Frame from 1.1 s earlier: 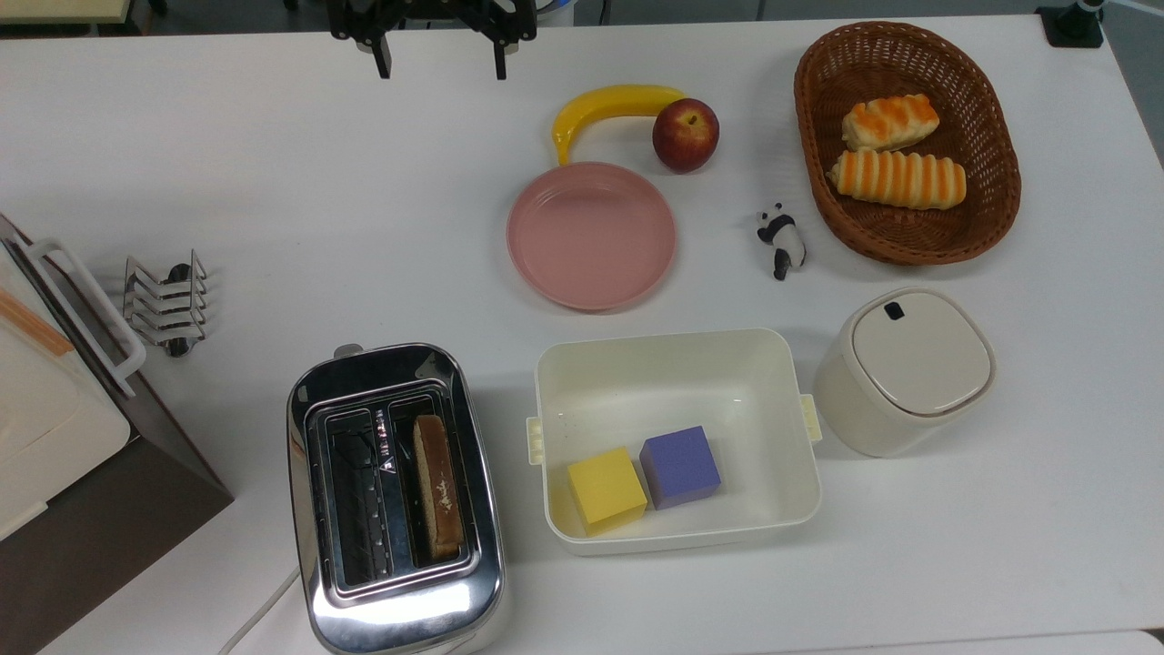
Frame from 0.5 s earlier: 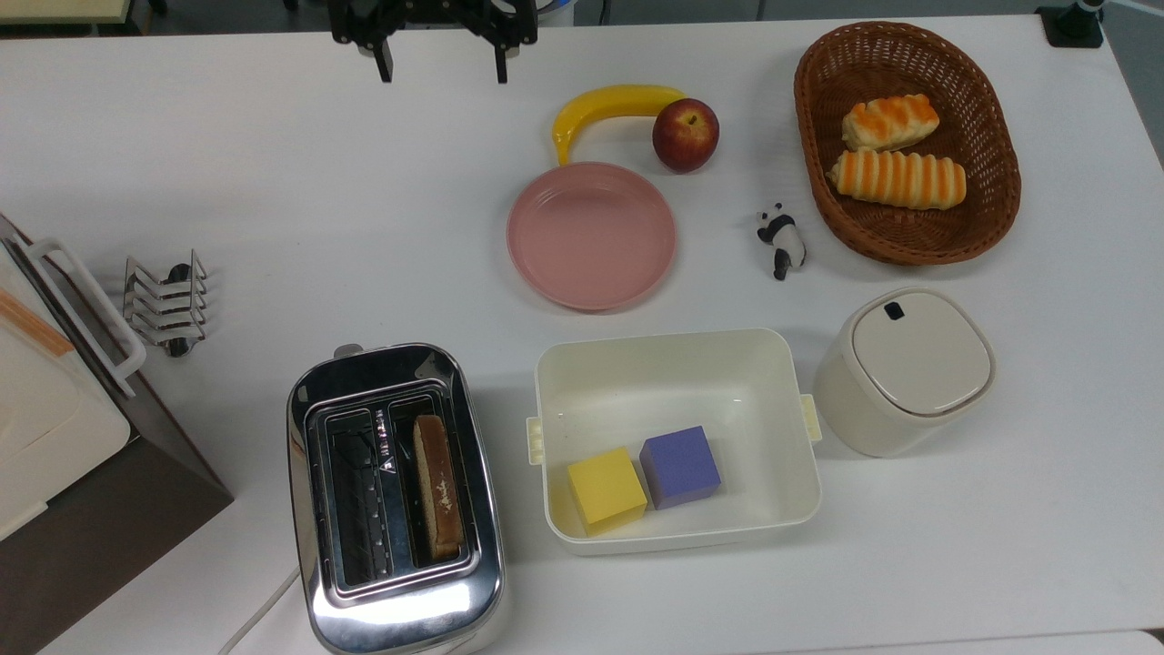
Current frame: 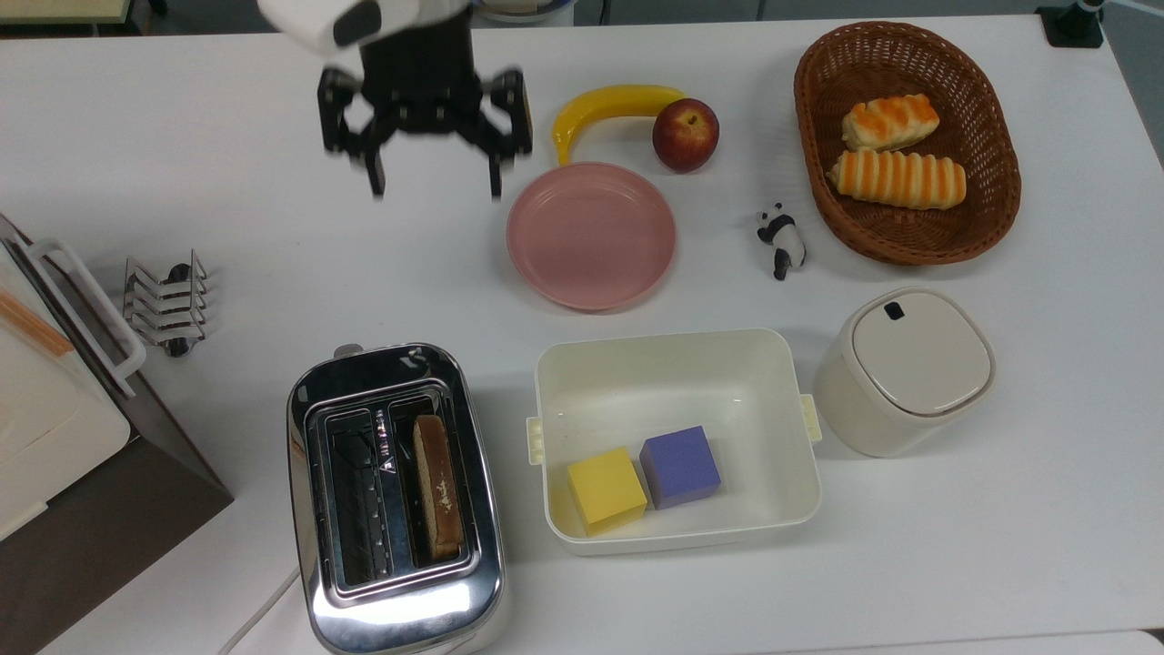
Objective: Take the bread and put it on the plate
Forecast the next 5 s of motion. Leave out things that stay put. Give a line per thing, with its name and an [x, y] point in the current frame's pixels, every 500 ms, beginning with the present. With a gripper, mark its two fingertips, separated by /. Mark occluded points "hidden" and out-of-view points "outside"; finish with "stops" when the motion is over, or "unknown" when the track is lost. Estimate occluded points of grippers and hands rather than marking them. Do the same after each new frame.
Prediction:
slice of bread: [436, 486] [436, 486] [432, 487] [420, 489] [397, 485] [382, 443] [408, 366] [482, 260] [542, 186] [594, 172] [602, 212]
gripper: [385, 189]/[492, 189] [375, 340]/[480, 342] [358, 413]/[455, 414] [408, 441]/[421, 440] [385, 432]/[399, 432] [370, 354]/[383, 354] [392, 288]/[404, 289] [473, 209]/[483, 208] [508, 137]/[516, 134] [581, 150]/[586, 144] [576, 164]/[597, 140]

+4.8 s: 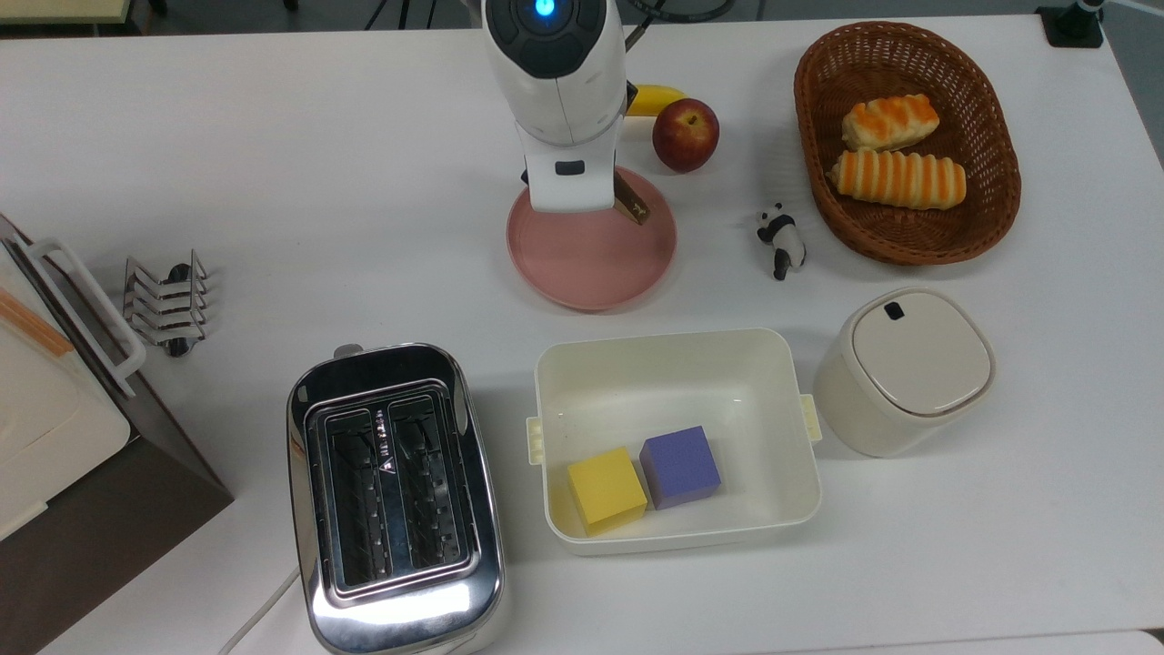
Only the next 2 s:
slice of bread: [613, 191] [584, 246] stops
gripper: [584, 163]/[591, 155] [557, 169]/[608, 111] [503, 177]/[569, 124] [445, 198]/[535, 179] [403, 130]/[503, 147]

